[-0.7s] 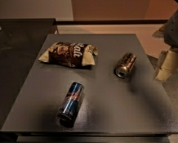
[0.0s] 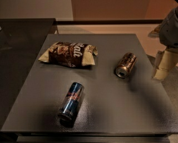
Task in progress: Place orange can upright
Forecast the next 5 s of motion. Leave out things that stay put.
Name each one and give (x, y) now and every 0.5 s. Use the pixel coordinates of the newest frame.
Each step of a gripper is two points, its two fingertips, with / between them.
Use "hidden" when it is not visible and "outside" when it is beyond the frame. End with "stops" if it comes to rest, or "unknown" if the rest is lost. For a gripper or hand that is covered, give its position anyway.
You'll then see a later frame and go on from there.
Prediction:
orange can: (126, 65) (126, 65) (126, 65) (126, 65) (126, 65) (126, 65) (126, 65) (126, 65) (127, 65) (127, 64) (125, 59)
robot gripper: (149, 35)/(156, 81) (138, 35)/(153, 76) (128, 34)/(151, 71) (119, 35)/(149, 68) (113, 39)/(147, 69) (111, 46)/(148, 69) (110, 53)/(149, 70) (110, 59)/(148, 72) (114, 65)/(140, 74) (116, 65)/(132, 72) (114, 58)/(128, 68)

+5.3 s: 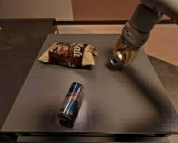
orange can: (124, 56) (124, 53) (123, 50) (120, 47) (120, 46) (121, 46) (125, 48) (127, 52) (127, 56) stops
robot gripper: (113, 53)/(125, 65) (115, 49)/(123, 61) (115, 46)/(118, 58) (114, 43)/(115, 53) (114, 41)/(114, 51) (116, 40)/(116, 50) (120, 41)/(119, 51) (123, 45)/(122, 55) (124, 49)/(122, 58) (123, 50)/(122, 59) (123, 51)/(122, 60)

